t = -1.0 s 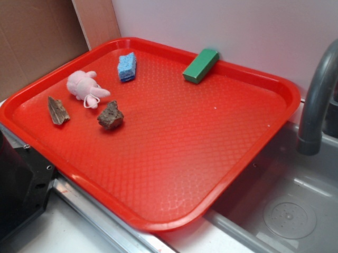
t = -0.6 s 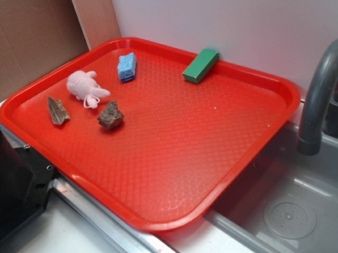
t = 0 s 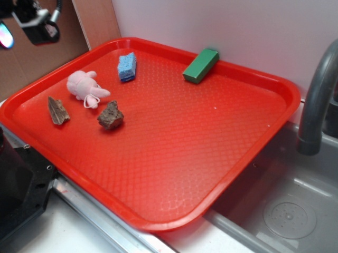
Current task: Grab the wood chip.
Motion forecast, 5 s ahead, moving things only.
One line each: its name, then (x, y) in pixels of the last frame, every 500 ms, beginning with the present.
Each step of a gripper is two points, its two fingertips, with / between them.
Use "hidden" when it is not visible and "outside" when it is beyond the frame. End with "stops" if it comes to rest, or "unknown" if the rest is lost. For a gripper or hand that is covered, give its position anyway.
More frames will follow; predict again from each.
brown wood chip: (58, 111) (56, 112) (44, 115) (32, 117) (17, 119) (36, 114) stops
robot's right gripper: (11, 44)/(48, 39) (30, 84)/(66, 73) (26, 110)/(62, 105) (22, 110)/(53, 112) (17, 110)/(30, 111) outside/(6, 79) (27, 52)/(44, 54) (21, 51)/(52, 54) (22, 99)/(55, 98) (10, 109)/(43, 111) (28, 112)/(57, 119)

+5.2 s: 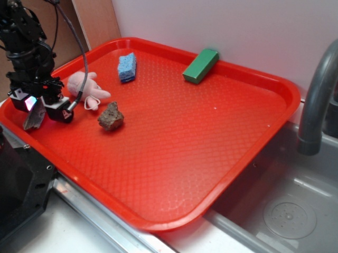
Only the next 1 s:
brown wood chip: (35, 115) (36, 121) (41, 97)
robot's right gripper: (38, 110)/(66, 118) (55, 117)/(72, 122) (56, 96)/(69, 100)

